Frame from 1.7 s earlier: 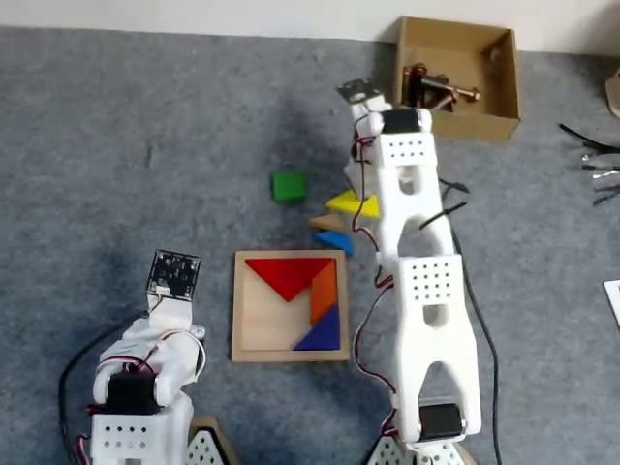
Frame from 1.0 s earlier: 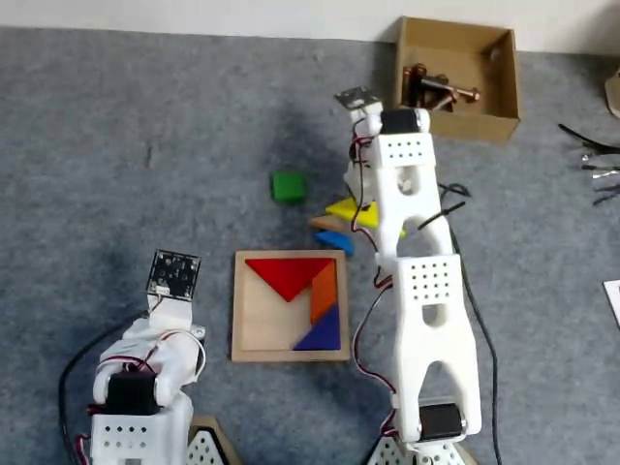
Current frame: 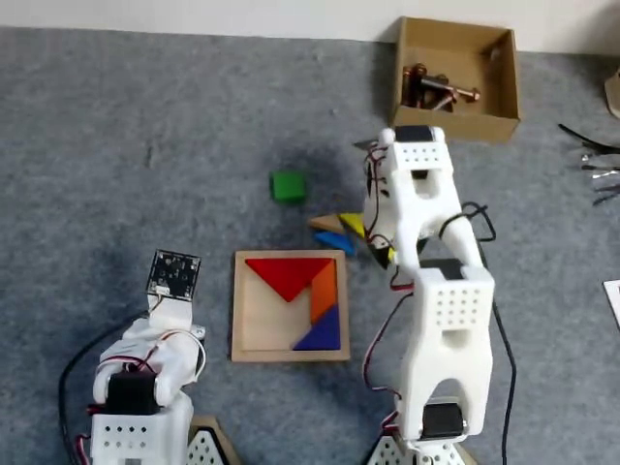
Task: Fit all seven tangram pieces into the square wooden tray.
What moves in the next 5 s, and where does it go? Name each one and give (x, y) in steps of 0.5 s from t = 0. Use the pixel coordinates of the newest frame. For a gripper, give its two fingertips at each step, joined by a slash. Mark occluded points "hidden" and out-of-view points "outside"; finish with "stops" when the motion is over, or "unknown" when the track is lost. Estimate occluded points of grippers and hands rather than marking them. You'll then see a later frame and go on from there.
large yellow triangle: (379, 229) (379, 230) (379, 230) (379, 229) (375, 232) (374, 233) (374, 238) stops
right gripper: (385, 267)/(418, 252) (375, 253)/(411, 232) (366, 238)/(404, 212) (360, 254)/(401, 222) (359, 256)/(400, 224) (360, 254)/(400, 222) (363, 257)/(402, 224) (366, 258)/(403, 227) (378, 228)/(408, 204) (377, 228)/(406, 204) (367, 246)/(402, 218)

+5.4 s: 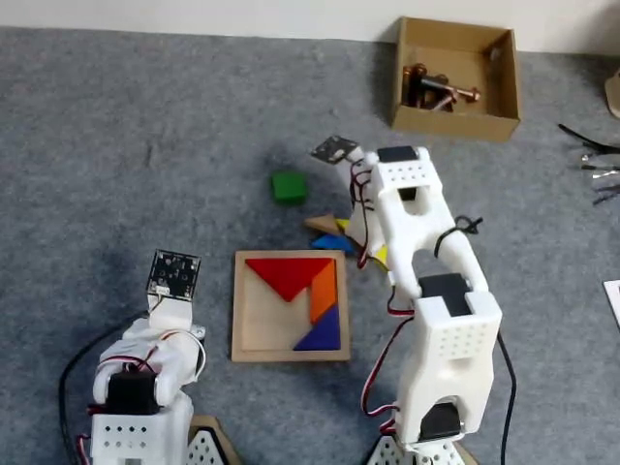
large yellow triangle: (375, 238) (374, 234) (372, 230) (370, 226) stops
right gripper: (362, 252)/(399, 221) (361, 250)/(397, 218) (359, 247)/(395, 215) (358, 242)/(395, 211) (354, 233)/(391, 203) (357, 239)/(391, 206) (358, 243)/(391, 209) (358, 245)/(390, 210) stops

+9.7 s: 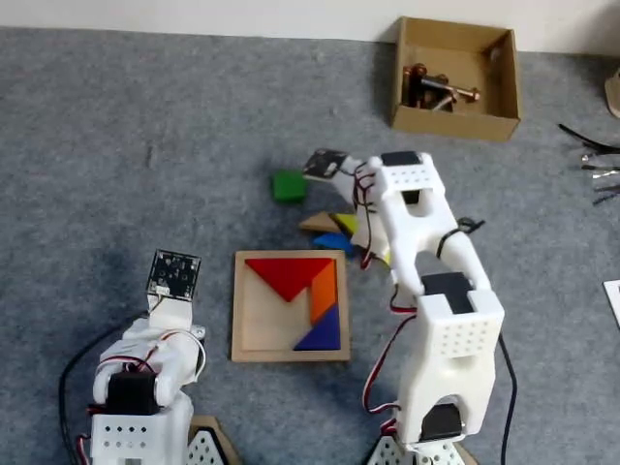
large yellow triangle: (371, 233) (379, 236) (387, 244) (382, 230) stops
right gripper: (362, 252)/(393, 216) (366, 253)/(400, 220) (369, 266)/(404, 234) (346, 273)/(374, 249) (353, 279)/(371, 266) (403, 285)/(416, 279) (419, 298)/(430, 294) (421, 315)/(431, 312) (416, 329)/(424, 326) (414, 334)/(422, 331) (412, 338)/(420, 336)

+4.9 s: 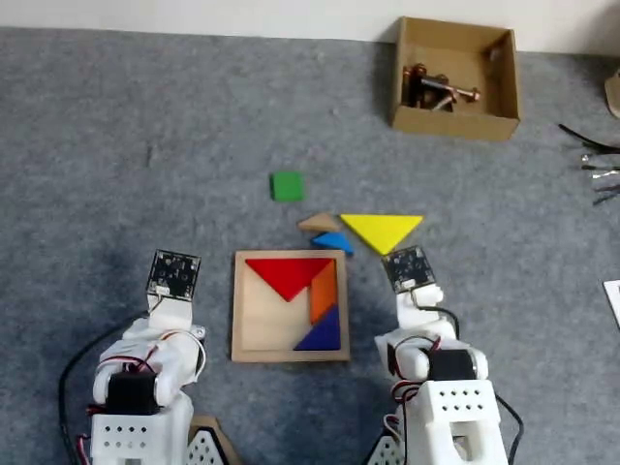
left gripper: (159, 331)/(167, 332) (159, 331)/(167, 332) (155, 307)/(163, 309) (156, 263)/(163, 266) (176, 246)/(182, 250) (193, 240)/(200, 244) (231, 247)/(237, 252) (236, 243)/(243, 248) (248, 233)/(255, 238) (236, 207)/(243, 212) (235, 170)/(242, 174)
right gripper: (412, 338)/(420, 335) (411, 340)/(420, 337) (411, 341)/(419, 338) (411, 341)/(419, 338) (411, 341)/(419, 338) (412, 341)/(420, 338) (432, 338)/(441, 337) (434, 320)/(442, 319) (440, 328)/(449, 328) stops

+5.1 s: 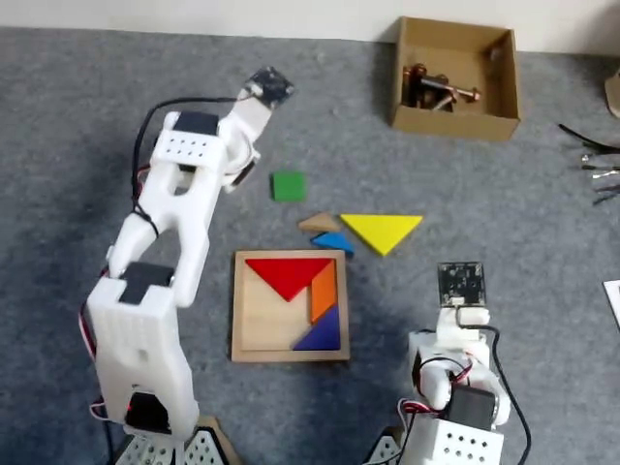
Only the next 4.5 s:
green square: (288, 186) (288, 186) (288, 186) (288, 186) (288, 186) (287, 187) (281, 186) (268, 188) (259, 200) (256, 208)
left gripper: (235, 162)/(242, 166) (237, 158)/(252, 162) (238, 162)/(296, 171) (243, 165)/(302, 177) (247, 169)/(307, 183) (249, 181)/(309, 183) (252, 184)/(300, 187) (252, 186)/(283, 192) (244, 194)/(275, 206) (242, 200)/(272, 215)

